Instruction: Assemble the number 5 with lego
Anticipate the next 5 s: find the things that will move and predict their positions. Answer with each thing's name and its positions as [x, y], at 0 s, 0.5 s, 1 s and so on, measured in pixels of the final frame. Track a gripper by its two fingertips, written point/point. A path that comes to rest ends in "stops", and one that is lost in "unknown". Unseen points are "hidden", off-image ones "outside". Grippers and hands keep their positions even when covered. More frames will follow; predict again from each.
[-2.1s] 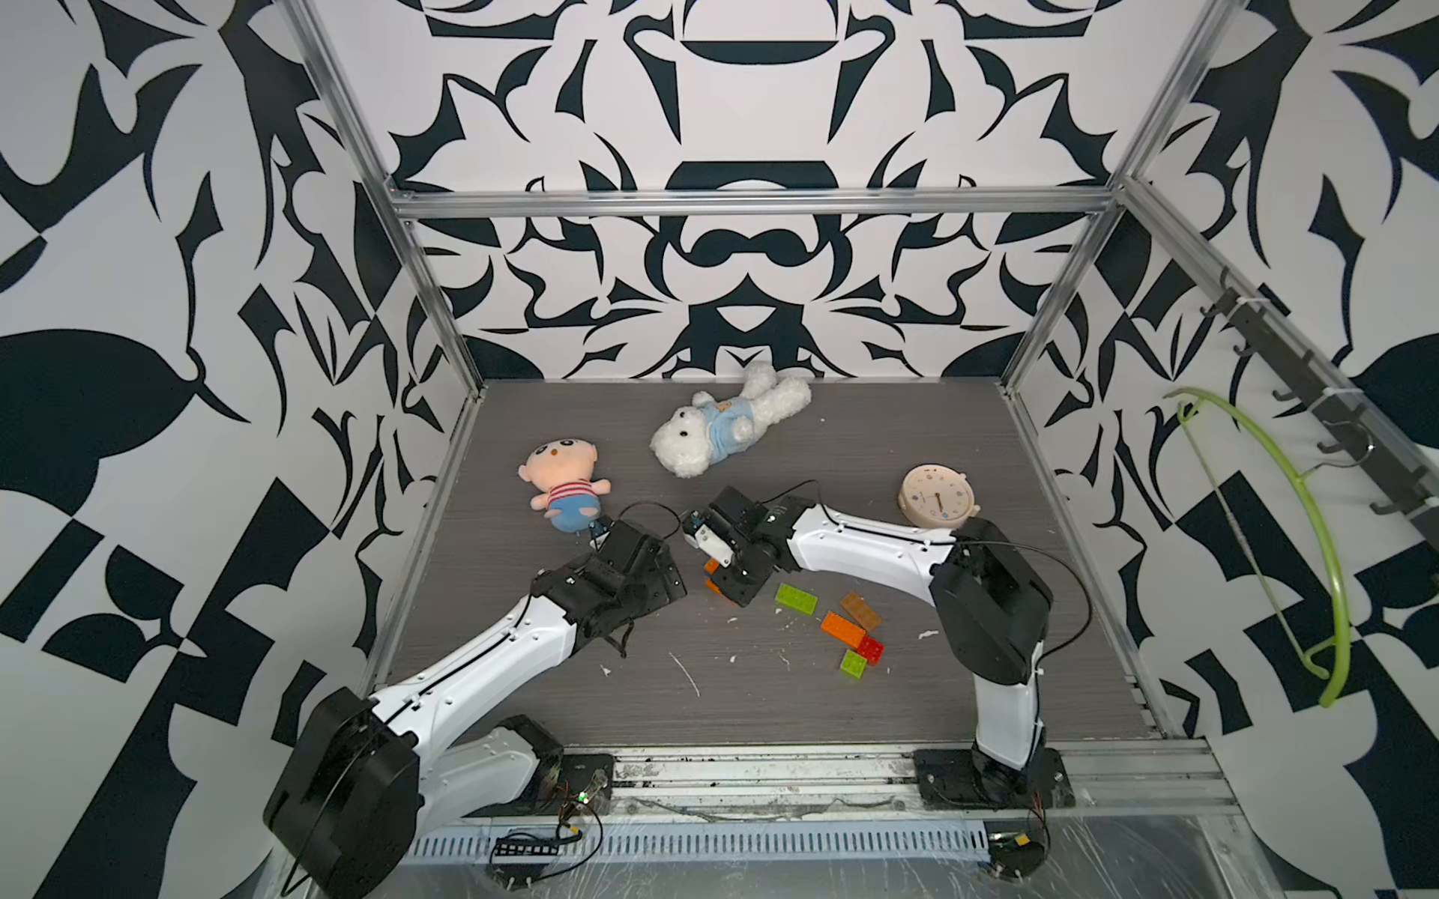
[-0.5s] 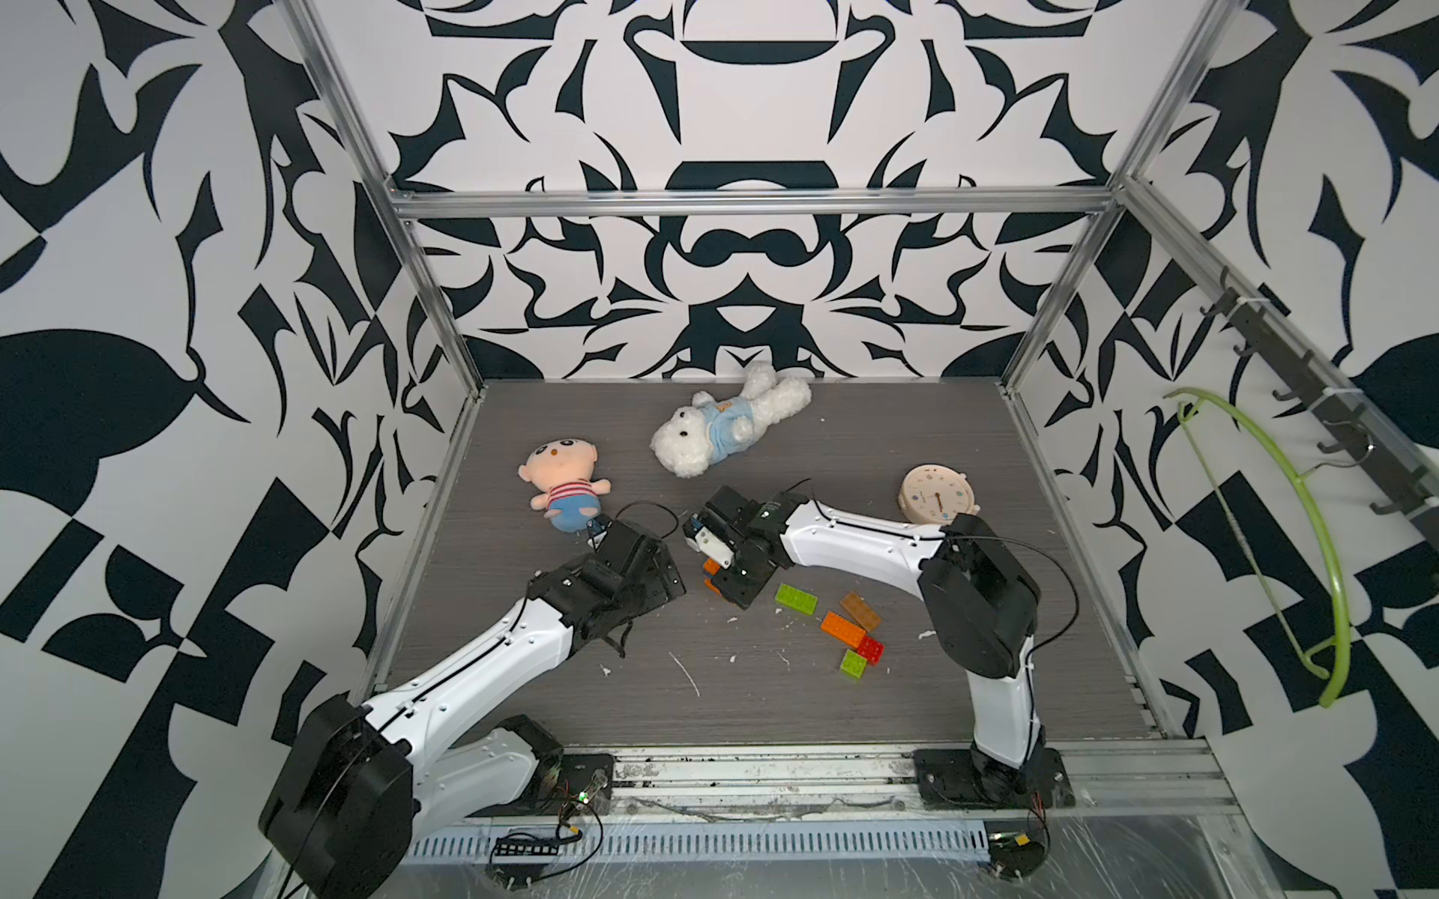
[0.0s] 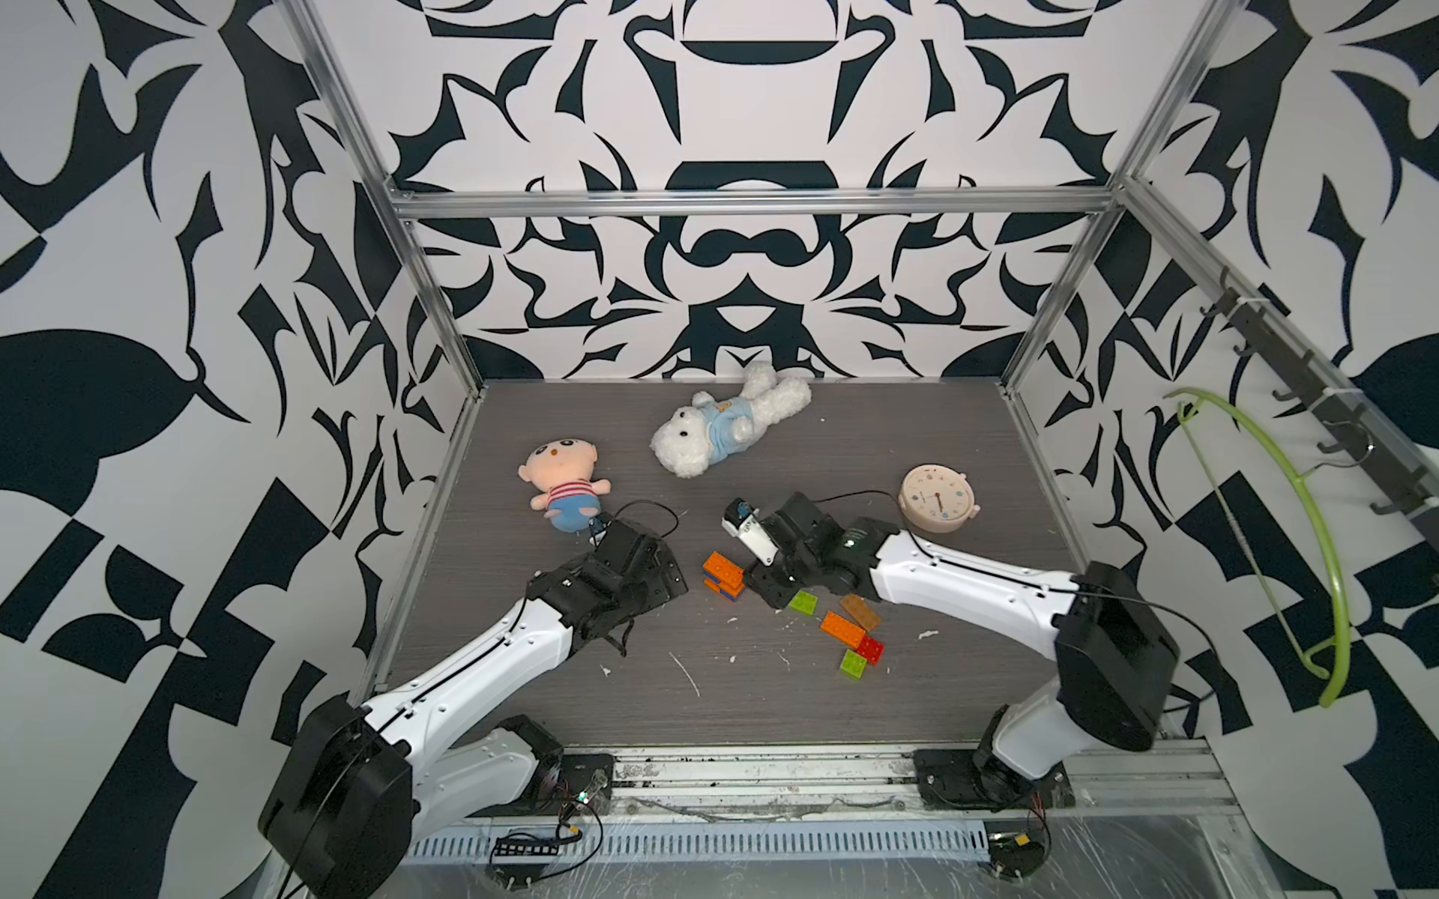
left gripper: [686, 591]/[675, 566] [688, 589]/[677, 564] [686, 587]/[675, 562] [698, 577]/[687, 551] [704, 563]/[693, 536] [684, 564]/[672, 539] [681, 569]/[670, 544] [681, 573]/[668, 548] [680, 573]/[667, 548] [679, 573]/[666, 548] [692, 577]/[681, 550]
right gripper: [749, 589]/[762, 571] [742, 591]/[755, 573] [728, 589]/[744, 571] [735, 594]/[751, 575] [735, 601]/[751, 581] [717, 598]/[733, 578] [740, 591]/[753, 571] [742, 587]/[755, 566] [735, 587]/[750, 567] [728, 587]/[744, 569] [751, 568]/[774, 582]

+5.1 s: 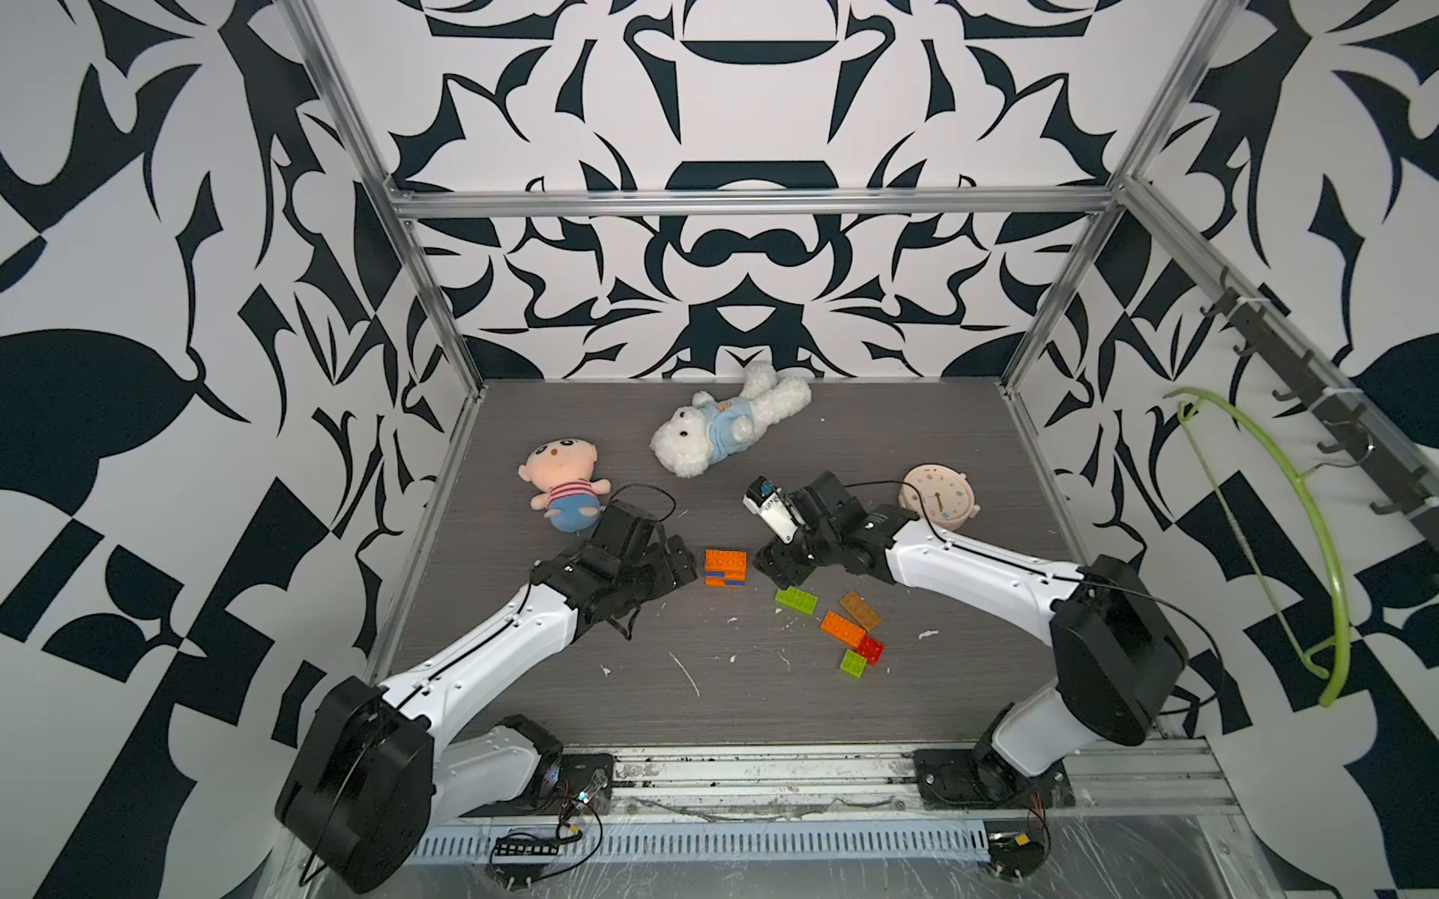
left gripper: [695, 578]/[684, 551] [697, 575]/[686, 548] [675, 580]/[670, 553] [672, 576]/[668, 550] [670, 573]/[666, 546] [681, 576]/[675, 547] [678, 579]/[673, 550] [671, 585]/[667, 556] [667, 588]/[662, 559] stops
right gripper: [755, 564]/[780, 584] [760, 553]/[791, 582] [764, 544]/[801, 580] [773, 538]/[808, 576] [782, 533]/[816, 573] [759, 568]/[796, 593] [737, 585]/[773, 599] [722, 585]/[758, 594] [714, 579]/[746, 584] [697, 576]/[726, 582] [696, 555]/[723, 562]

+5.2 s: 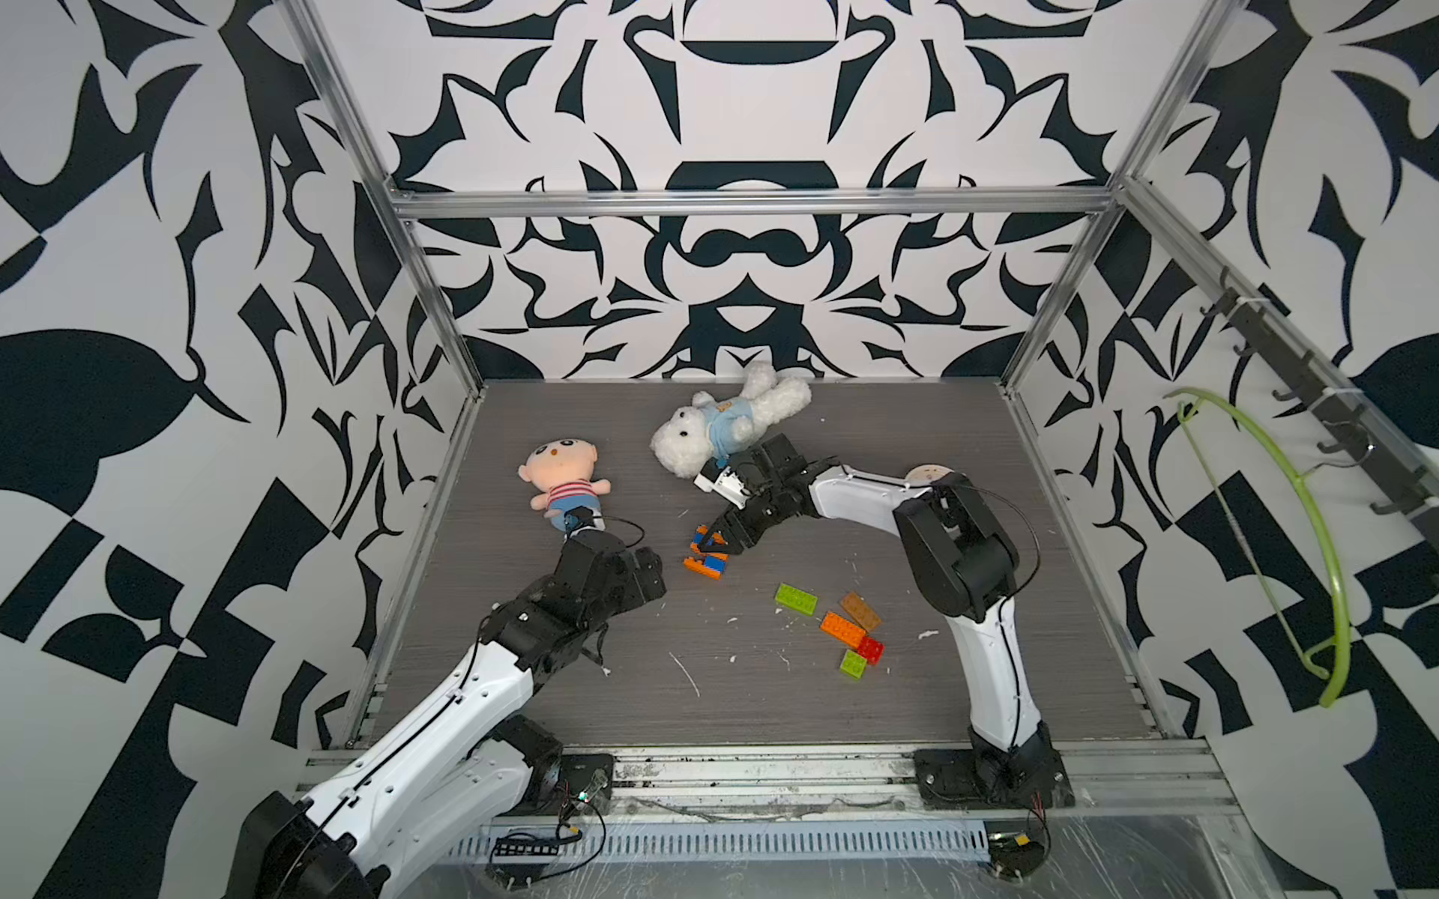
left gripper: [663, 593]/[659, 562] [672, 593]/[668, 562] [733, 593]/[733, 564] [727, 593]/[724, 565] [722, 593]/[715, 566] [717, 594]/[708, 567] [716, 594]/[707, 567] [715, 595]/[706, 568] [697, 600]/[688, 573] [703, 606]/[696, 578] [729, 612]/[725, 584]
right gripper: [706, 537]/[731, 551] [726, 526]/[753, 542] [805, 517]/[814, 539] [789, 548]/[806, 565] [773, 580]/[798, 591] [760, 605]/[791, 611] [760, 606]/[791, 611] [760, 607]/[791, 611] [747, 632]/[775, 632] [762, 646]/[791, 646] [800, 647]/[832, 651]

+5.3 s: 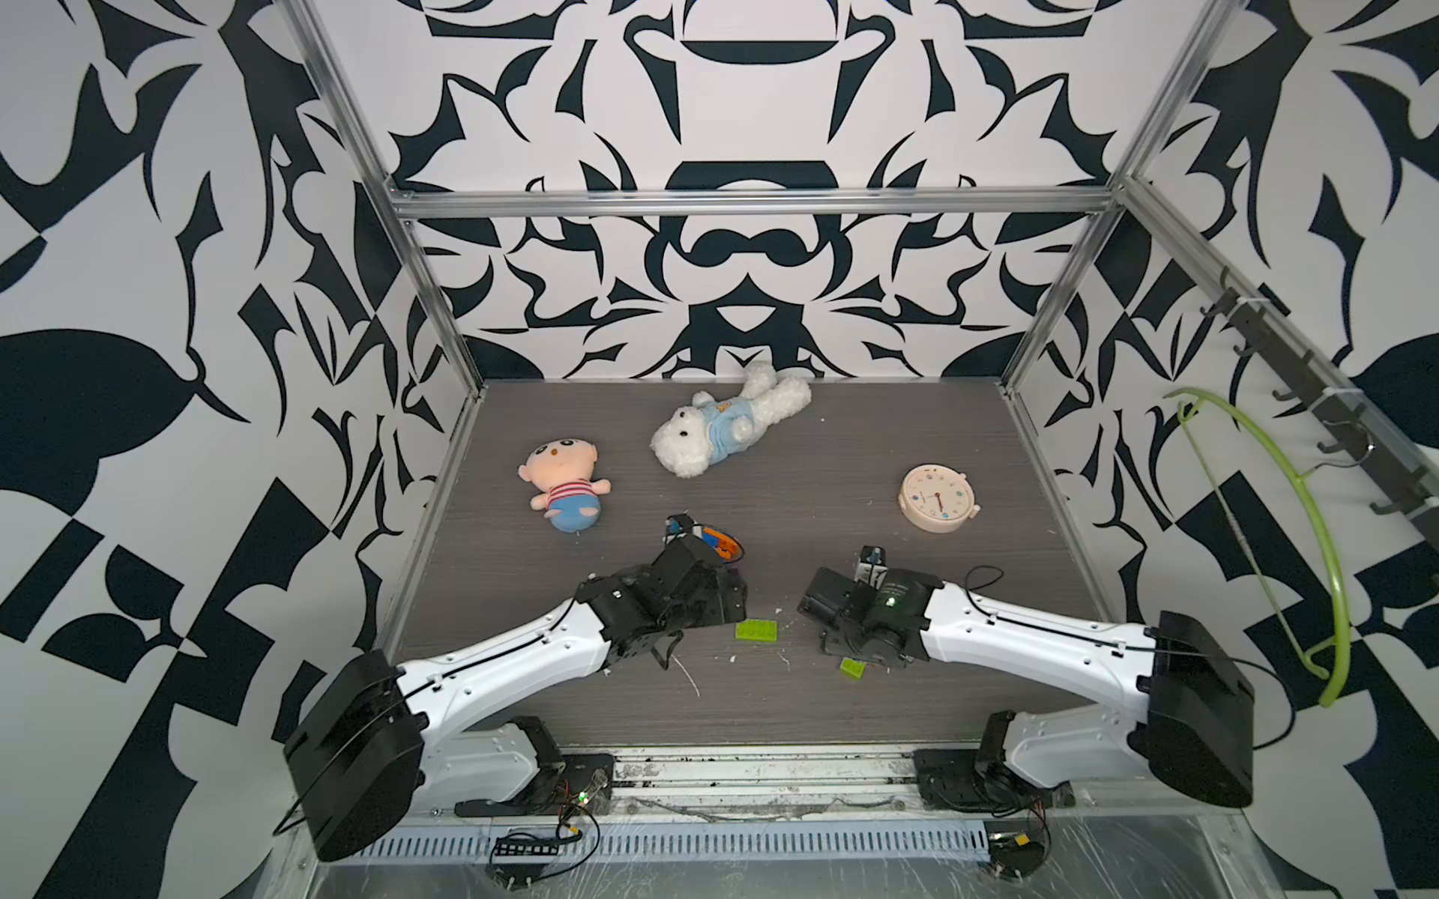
right gripper: [823, 647]/[857, 654] [825, 654]/[860, 664] [826, 661]/[864, 673] [820, 664]/[858, 676] [803, 661]/[837, 669] [789, 659]/[820, 663] [788, 659]/[820, 663] [787, 659]/[819, 663] [788, 659]/[819, 663] [789, 658]/[821, 662] [775, 649]/[805, 653]

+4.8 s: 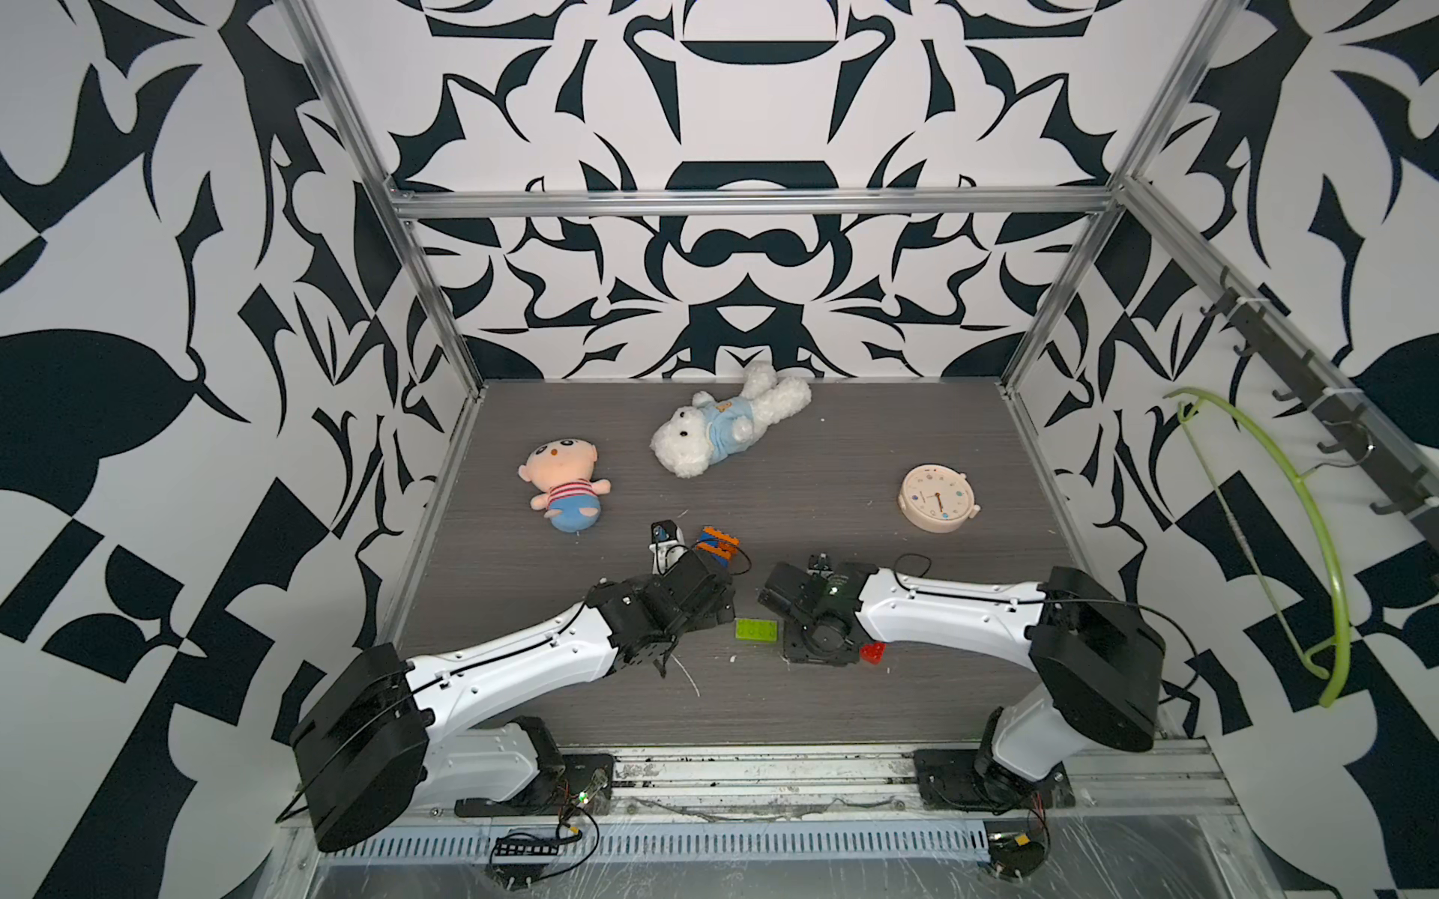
left gripper: [733, 618]/[728, 591] [704, 614]/[695, 589] [699, 616]/[690, 591] [699, 616]/[690, 591] [699, 616]/[690, 591] [697, 616]/[688, 591] [699, 616]/[690, 591] [741, 601]/[733, 573] [755, 598]/[748, 569] stops
right gripper: [789, 656]/[821, 661] [753, 638]/[782, 641] [744, 636]/[776, 638] [742, 635]/[773, 637] [740, 634]/[771, 636] [740, 636]/[771, 638] [745, 634]/[778, 635] [800, 623]/[834, 630] [820, 627]/[855, 637] stops

